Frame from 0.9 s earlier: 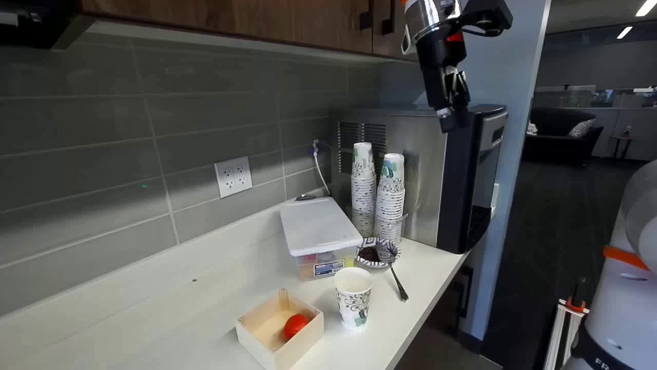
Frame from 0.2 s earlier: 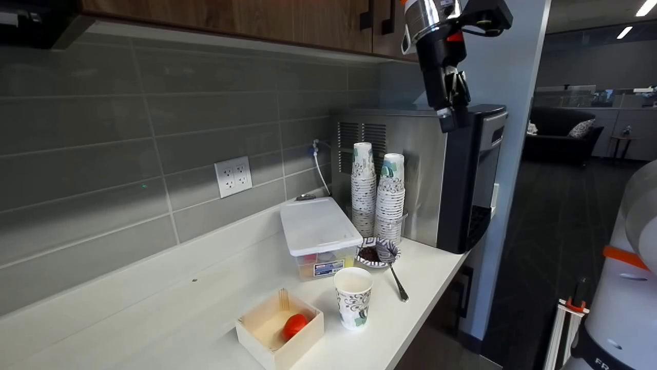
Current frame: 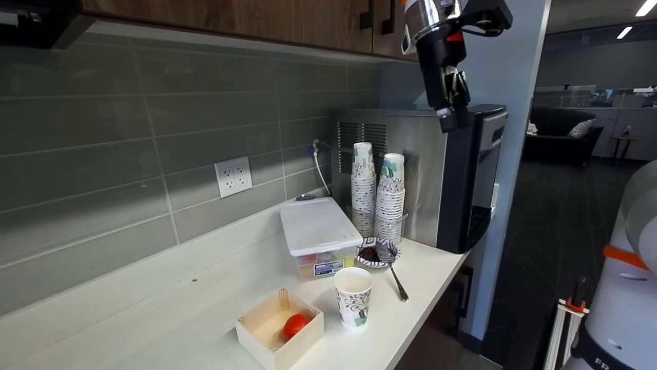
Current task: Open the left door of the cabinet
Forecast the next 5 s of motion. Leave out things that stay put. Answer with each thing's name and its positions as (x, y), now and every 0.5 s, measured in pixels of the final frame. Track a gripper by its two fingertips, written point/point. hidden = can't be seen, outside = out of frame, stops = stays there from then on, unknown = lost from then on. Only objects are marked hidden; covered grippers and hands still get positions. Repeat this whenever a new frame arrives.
brown wooden cabinet door: (257, 18) (257, 18) (257, 18) (257, 18) (257, 18) (257, 18) (259, 18) (264, 18) (270, 18) (285, 16) (303, 15)
gripper: (464, 128)/(451, 132) (448, 109)/(434, 116) (428, 47)/(412, 59) outside outside outside outside outside outside outside outside

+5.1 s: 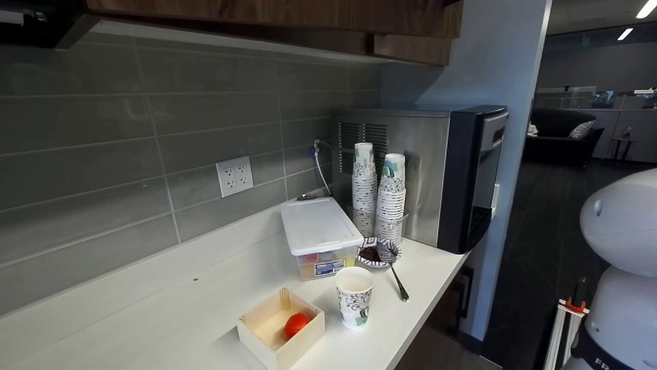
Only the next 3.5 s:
brown wooden cabinet door: (308, 14) (309, 14) (311, 14) (309, 14) (298, 15) (278, 17) (270, 17) (261, 18)

